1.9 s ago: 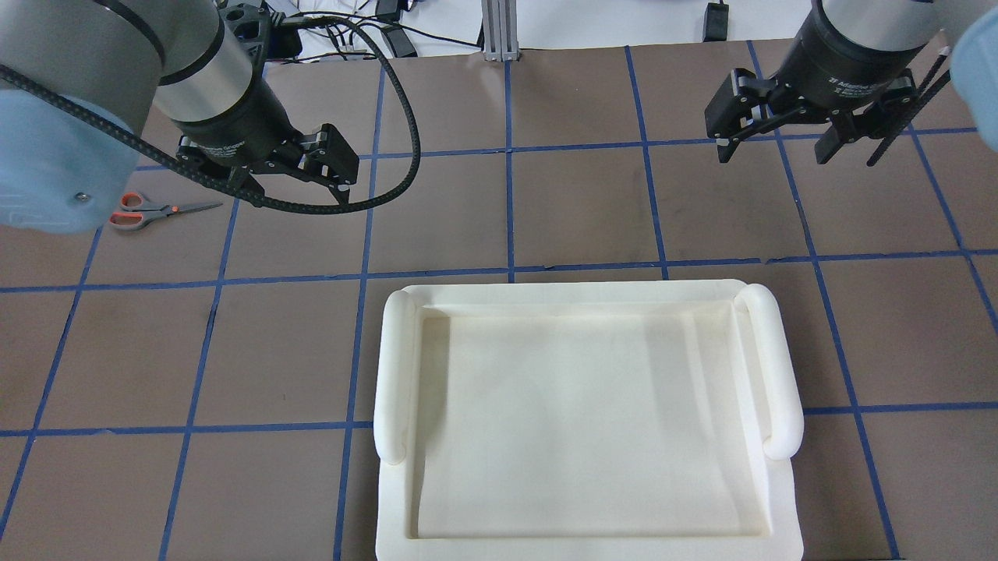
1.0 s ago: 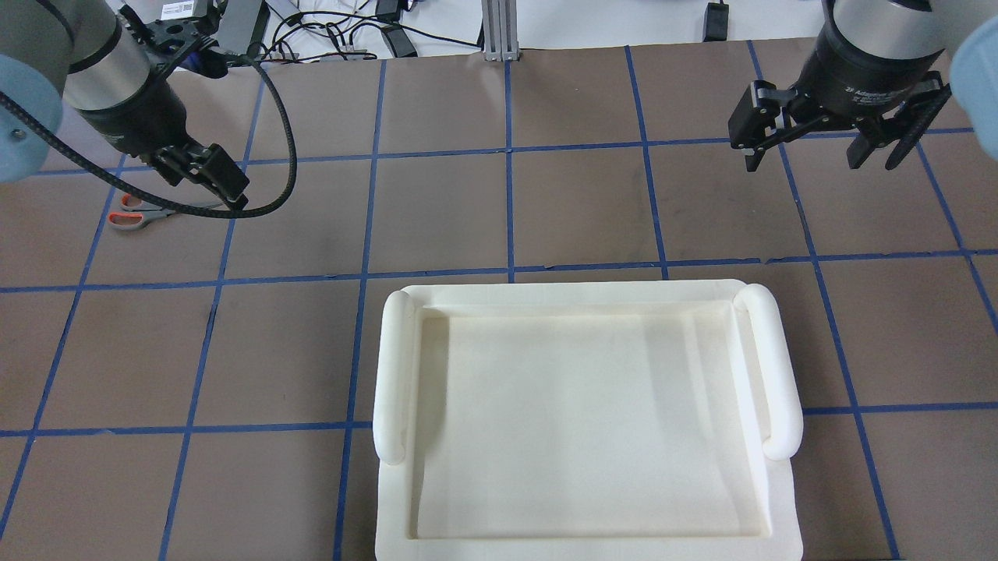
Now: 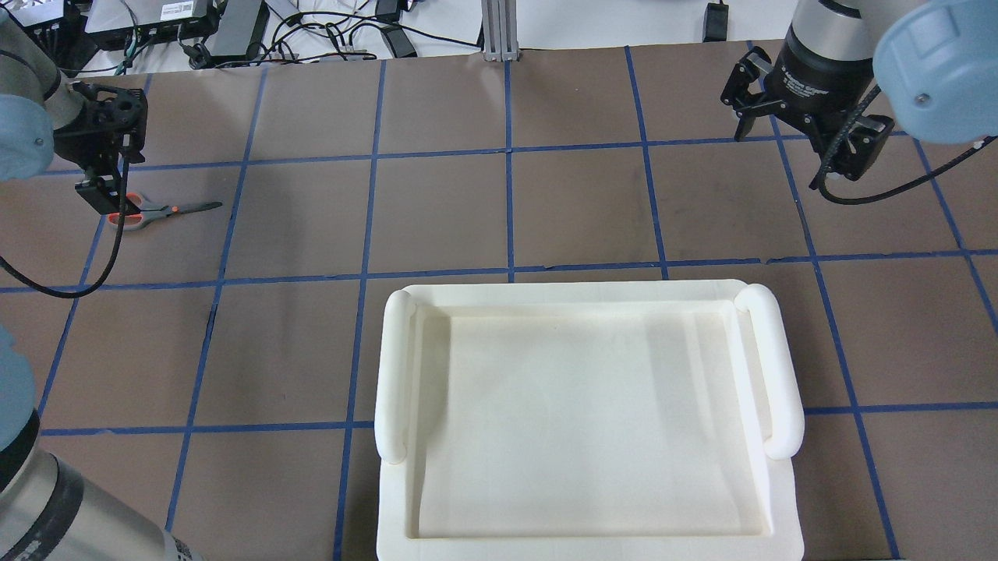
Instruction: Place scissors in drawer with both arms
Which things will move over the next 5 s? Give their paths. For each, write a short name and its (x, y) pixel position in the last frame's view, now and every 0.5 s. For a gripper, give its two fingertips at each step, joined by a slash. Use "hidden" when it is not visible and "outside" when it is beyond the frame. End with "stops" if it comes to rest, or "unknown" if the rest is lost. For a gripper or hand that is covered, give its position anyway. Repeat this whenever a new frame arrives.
robot's left gripper: (143, 169)/(136, 215) (152, 179)/(141, 223) (168, 185)/(154, 228) (170, 190)/(157, 232) (164, 193)/(153, 235) (165, 198)/(155, 234) (164, 208)/(160, 224) (163, 215)/(162, 219) (163, 208)/(159, 225) (163, 196)/(152, 237) (164, 202)/(153, 242)
robot's right gripper: (738, 135)/(803, 183) (663, 143)/(702, 200) (614, 179)/(636, 236) (585, 206)/(596, 261) (567, 220)/(571, 273) (558, 236)/(559, 286) (563, 256)/(561, 304) (564, 265)/(562, 311) (563, 270)/(561, 315) (562, 275)/(560, 319) (561, 267)/(560, 311)

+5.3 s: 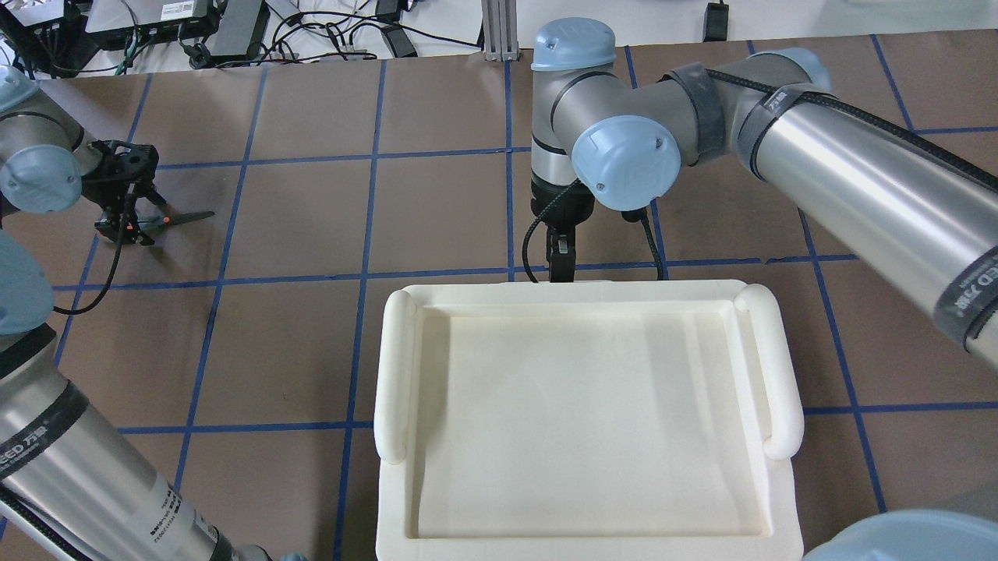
orange-handled scissors: (150, 223) (150, 223) (150, 223) (150, 218) (150, 207) (166, 173) (216, 159) (274, 162) (307, 167) (317, 171) (324, 174)
wooden drawer with white handle: hidden hidden (552, 299) (551, 294) (552, 289) (553, 276) (557, 267) (558, 260) (558, 255) (558, 249) (558, 245)
robot's left gripper: (162, 204)/(151, 244) (163, 213)/(155, 240) (162, 219)/(158, 233) (160, 216)/(156, 229) (162, 196)/(158, 210) (177, 166)/(171, 181) (232, 152)/(226, 168) (291, 157)/(287, 175) (327, 166)/(325, 184) (332, 170)/(330, 188) (340, 172)/(338, 190)
robot's right gripper: (558, 254)/(560, 299) (552, 228)/(556, 273) (545, 213)/(549, 257) (544, 205)/(548, 248) (543, 196)/(548, 239) (544, 186)/(550, 229) (548, 180)/(554, 222) (549, 171)/(556, 213) (552, 165)/(561, 206) (551, 159)/(560, 200) (552, 155)/(561, 196)

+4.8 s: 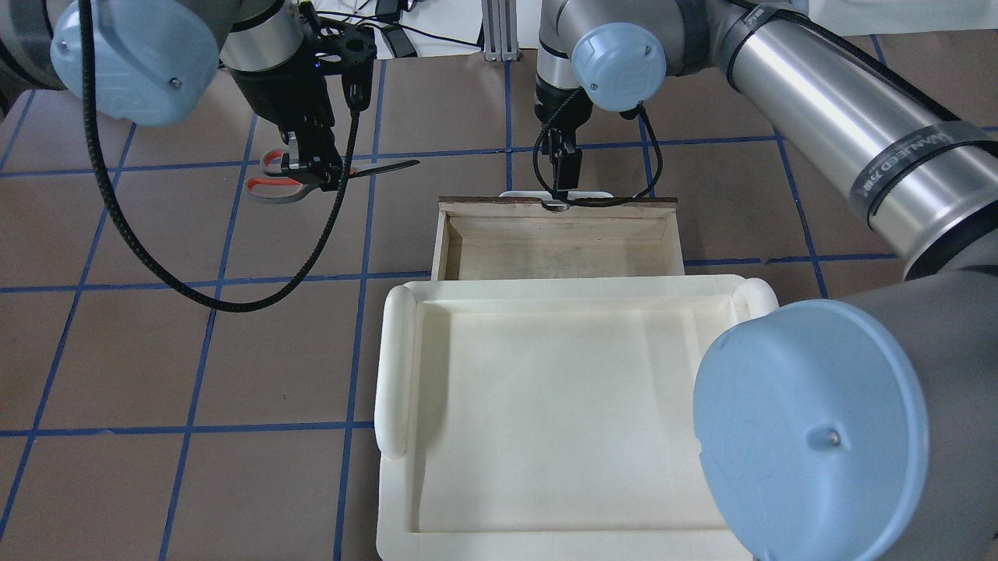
orange-handled scissors: (321, 173) (329, 176) (331, 178) (332, 179) (332, 179) (341, 181) (355, 184) (379, 190) (419, 203) (459, 216) (491, 237)
robot's left gripper: (336, 171)/(334, 189) (344, 173)/(343, 192) (347, 175)/(345, 193) (348, 176)/(346, 194) (348, 176)/(346, 194) (350, 176)/(348, 195) (373, 180)/(371, 199) (383, 184)/(381, 202) (419, 196)/(418, 214) (481, 219)/(481, 237) (509, 239)/(510, 257)
robot's right gripper: (551, 155)/(561, 196) (554, 147)/(565, 189) (568, 124)/(588, 170) (635, 91)/(685, 133) (711, 103)/(783, 133) (719, 106)/(803, 125) (713, 112)/(799, 116) (712, 108)/(798, 110) (711, 107)/(796, 110) (712, 103)/(798, 106) (717, 98)/(805, 100)

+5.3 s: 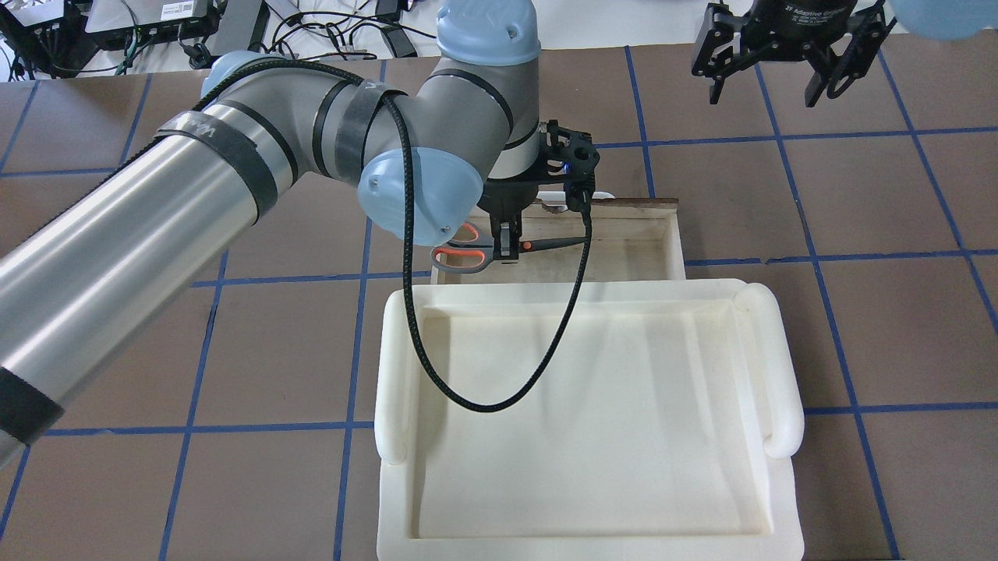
orange-handled scissors: (507, 248) (515, 262) (521, 268) (526, 273) stops
robot's left gripper: (511, 248)/(511, 266) (521, 259)/(522, 277) (531, 266)/(532, 284) (533, 273)/(534, 291) (530, 255)/(532, 301) (503, 196)/(512, 254) (373, 152)/(402, 203) (307, 155)/(373, 175) (259, 165)/(335, 174) (267, 168)/(342, 172) (265, 173)/(339, 173)
robot's right gripper: (718, 99)/(806, 102) (724, 109)/(812, 106) (725, 106)/(813, 103) (724, 106)/(811, 103) (716, 107)/(802, 100) (703, 115)/(789, 112) (700, 121)/(786, 119) (700, 125)/(787, 125) (697, 131)/(785, 133) (697, 134)/(785, 136) (699, 140)/(787, 142)

